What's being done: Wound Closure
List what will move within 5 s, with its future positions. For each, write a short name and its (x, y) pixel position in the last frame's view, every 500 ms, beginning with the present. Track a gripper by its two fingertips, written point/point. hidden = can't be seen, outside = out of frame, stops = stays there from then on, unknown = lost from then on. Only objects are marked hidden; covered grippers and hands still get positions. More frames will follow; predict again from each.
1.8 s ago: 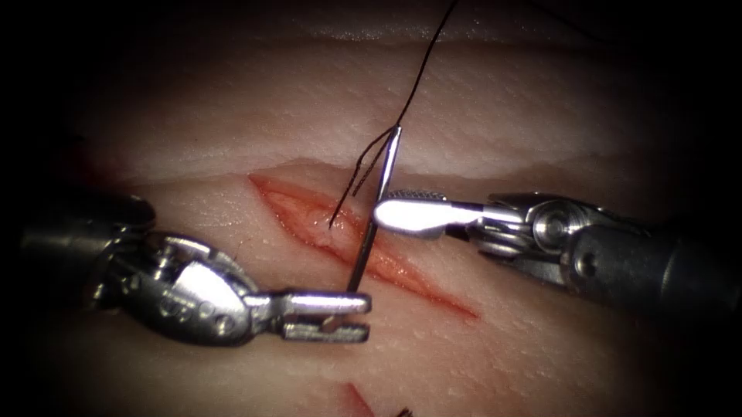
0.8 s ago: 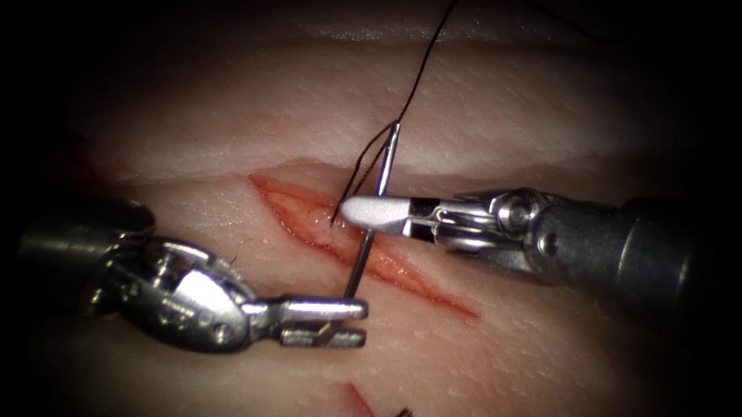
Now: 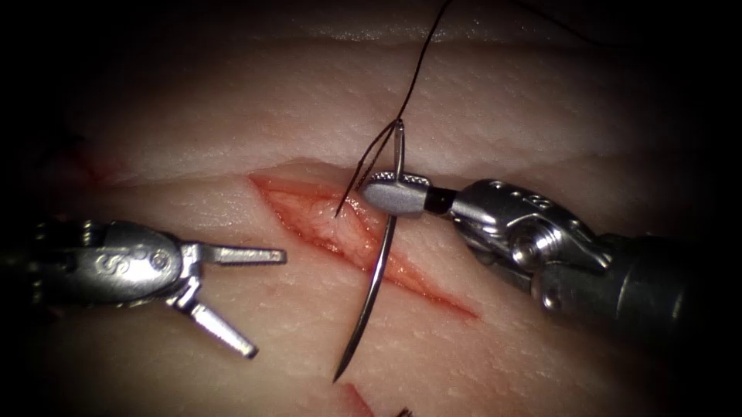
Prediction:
curved metal suture needle: (381, 251) (381, 248) (383, 244) (380, 233) (372, 210) (363, 188) (356, 187) (349, 191) (342, 189) (341, 182) (350, 177)
black suture thread: (406, 102) (406, 98) (406, 96) (408, 93) (411, 87) (413, 82) stops
left gripper: (285, 256)/(254, 353) (313, 250)/(310, 262) (323, 240)/(320, 249) (326, 237)/(322, 245) (318, 245)/(314, 253) (310, 253)/(305, 260) (298, 255)/(293, 263) (285, 256)/(281, 264) (288, 278)/(283, 290) (272, 285)/(267, 297) (281, 281)/(277, 294)
right gripper: (362, 191)/(368, 182) (362, 188)/(368, 175) (363, 183)/(370, 171) (363, 171)/(370, 157) (360, 147)/(368, 131) (357, 123)/(366, 105) (349, 124)/(358, 106) (340, 131)/(349, 114) (334, 139)/(345, 120) (332, 135)/(345, 117) (342, 127)/(355, 110)

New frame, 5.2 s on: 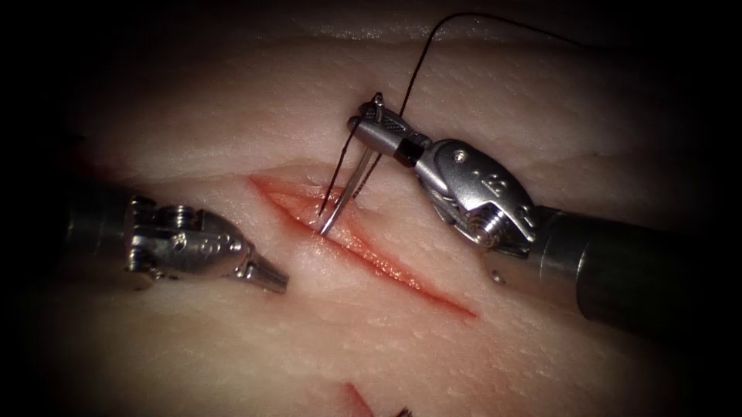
curved metal suture needle: (356, 176) (351, 176) (347, 176) (337, 193) (332, 199) (322, 212) (312, 225) (307, 234) (308, 238) (310, 241) (307, 244)
black suture thread: (414, 78) (413, 78) (412, 81) (410, 88) (409, 90) (408, 95) (407, 99) (407, 102) stops
left gripper: (288, 279)/(284, 292) (284, 284)/(280, 297) (281, 291)/(276, 301) (267, 295)/(262, 306) (264, 297)/(260, 307) (258, 299)/(253, 309) (252, 302)/(247, 311) (248, 304)/(243, 313) stops
right gripper: (349, 124)/(362, 108) (346, 121)/(358, 107) (342, 122)/(350, 110) (328, 141)/(337, 129) (322, 146)/(332, 132) (313, 159)/(322, 146) (304, 172)/(312, 160) (299, 182)/(307, 171) (301, 188)/(308, 178) (303, 194)/(310, 185) (299, 199)/(306, 191)

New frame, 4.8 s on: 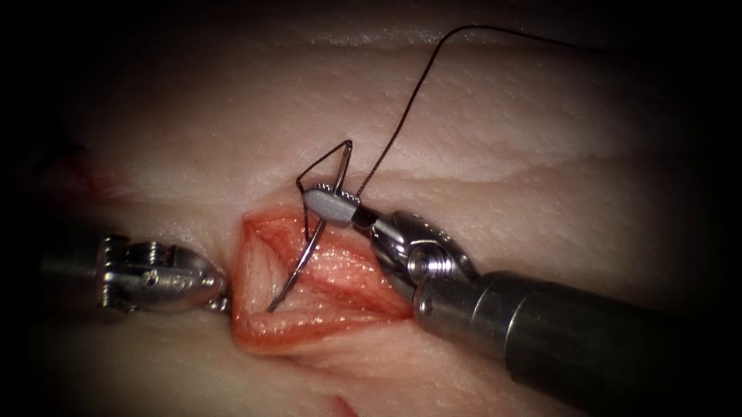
curved metal suture needle: (311, 243) (301, 244) (307, 245) (313, 245) (305, 246) (288, 248) (271, 249) (277, 273) (316, 226) (327, 213) (327, 214)
black suture thread: (408, 105) (407, 109) (408, 109) (409, 110) (411, 113) (415, 117) (418, 121) (422, 119) stops
left gripper: (246, 308)/(241, 317) (243, 308)/(239, 317) (245, 304)/(241, 314) (247, 300)/(243, 310) (249, 300)/(245, 309) (251, 302)/(247, 311) (253, 304)/(249, 314) (246, 305)/(243, 318) (251, 265)/(244, 303) (290, 232)/(277, 307) (310, 244)/(304, 282)
right gripper: (304, 198)/(311, 189) (292, 200)/(298, 193) (300, 200)/(305, 196) (308, 199)/(311, 199) (295, 206)/(299, 209) (269, 218)/(272, 222) (243, 230)/(246, 236) (269, 210)/(273, 227) (353, 186)/(358, 198) (386, 220)/(400, 202) (384, 247)/(408, 203)

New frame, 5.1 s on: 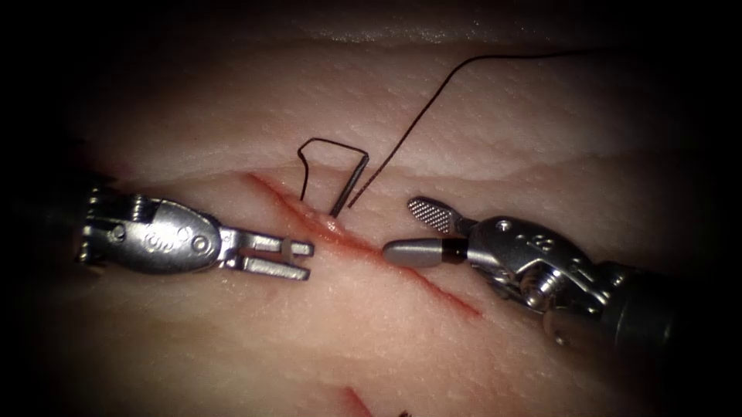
curved metal suture needle: (327, 214) (252, 303) (206, 324) (161, 344) (128, 343) (116, 307) hidden hidden hidden hidden hidden
black suture thread: (425, 115) (423, 125) (416, 132) (408, 138) (390, 159) (357, 199) (334, 203) (319, 183) (311, 194) (304, 205) (294, 222)
left gripper: (313, 249)/(308, 276) (218, 324)/(206, 349) (156, 337)/(147, 355) (95, 349)/(87, 362) (58, 357)/(51, 366) outside outside outside outside outside outside
right gripper: (383, 251)/(408, 203) (359, 276)/(384, 217) (328, 285)/(350, 224) (297, 295)/(316, 231) (264, 323)/(278, 269) (228, 378)/(234, 353) (237, 390)/(247, 351) (277, 374)/(298, 291) (263, 373)/(278, 315) (248, 372)/(257, 340) (236, 372)/(241, 359)

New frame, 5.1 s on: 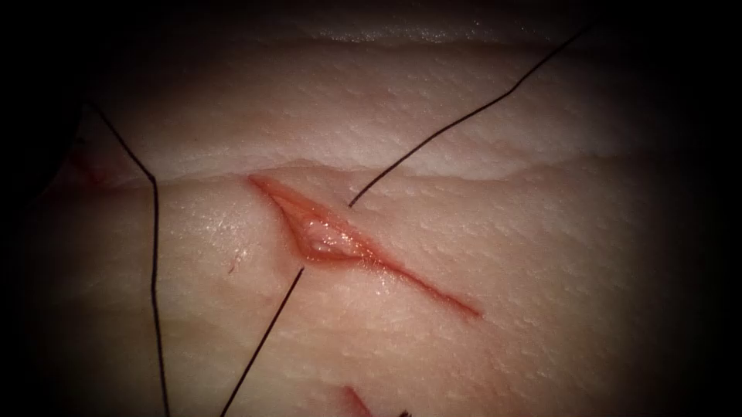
black suture thread: (291, 229) (278, 226) (271, 204) (272, 204) (274, 213) (281, 230) (288, 230) (291, 226) (293, 225) (294, 224) (264, 236)
right gripper: outside (203, 415)/(220, 354) (290, 334)/(313, 255) (283, 282)/(293, 251) (281, 287)/(285, 275) outside outside (325, 366)/(341, 279) (310, 302)/(323, 229) (307, 263)/(312, 249) (234, 414)/(239, 401)

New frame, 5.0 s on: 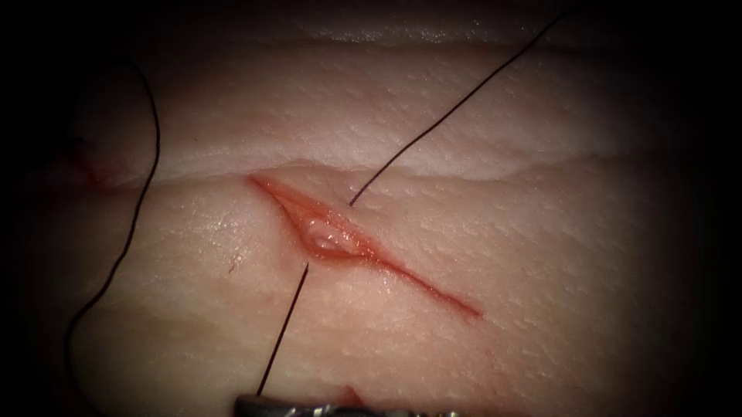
black suture thread: (264, 236) (264, 236) (267, 236) (267, 236) (267, 236) (278, 232) stops
right gripper: (234, 414)/(239, 401) outside (249, 415)/(261, 390) (321, 352)/(330, 269) (301, 306)/(308, 235) (281, 356)/(285, 320) outside (234, 415)/(240, 374) (271, 374)/(278, 311) (300, 317)/(307, 239) (288, 297)/(294, 226)

